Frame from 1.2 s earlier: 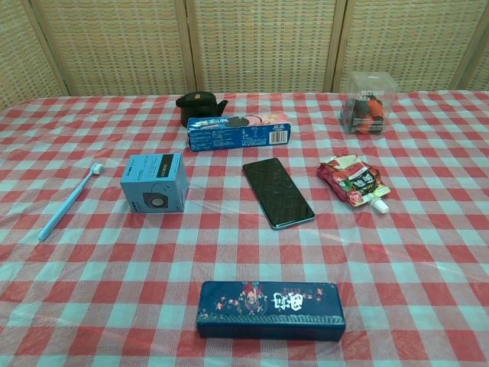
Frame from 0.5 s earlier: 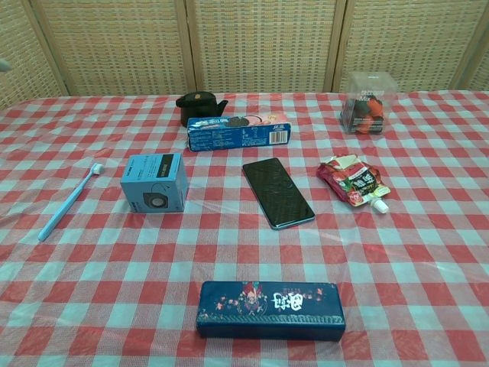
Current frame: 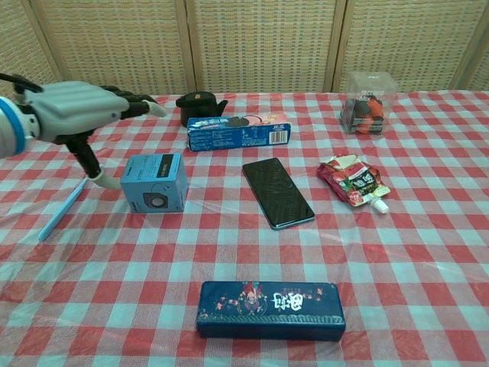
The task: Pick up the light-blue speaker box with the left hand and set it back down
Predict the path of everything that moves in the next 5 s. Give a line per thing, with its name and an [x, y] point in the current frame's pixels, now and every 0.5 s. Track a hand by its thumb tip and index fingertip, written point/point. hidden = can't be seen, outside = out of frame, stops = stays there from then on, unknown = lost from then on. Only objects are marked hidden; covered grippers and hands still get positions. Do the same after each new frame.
light-blue speaker box: [155, 182] [150, 183] [153, 174] [177, 149] [186, 159] [176, 184] [164, 201] [164, 201] [164, 201] [164, 201] [164, 197]
five-fingered robot hand: [121, 186]/[165, 114] [151, 199]/[185, 145] [164, 189]/[176, 152] [183, 153]/[189, 120] [187, 156]/[191, 128] [169, 175]/[180, 126] [142, 187]/[166, 107] [128, 204]/[176, 122] [148, 214]/[198, 144] [161, 222]/[204, 161] [166, 220]/[196, 173]

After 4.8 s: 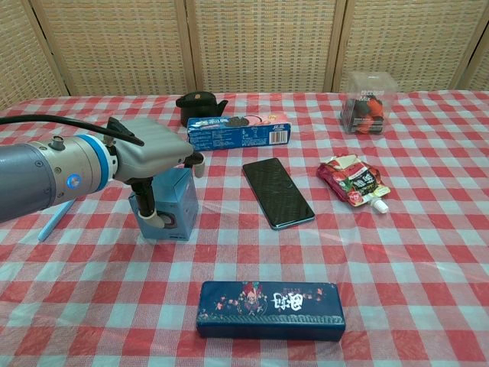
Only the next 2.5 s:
light-blue speaker box: [164, 201] [164, 191] [192, 142] [186, 170] [165, 201] [157, 207]
five-fingered robot hand: [164, 225]/[199, 177] [169, 212]/[191, 168] [192, 146]/[198, 111] [184, 172]/[192, 141] [176, 190]/[189, 131] [100, 142]/[119, 63]

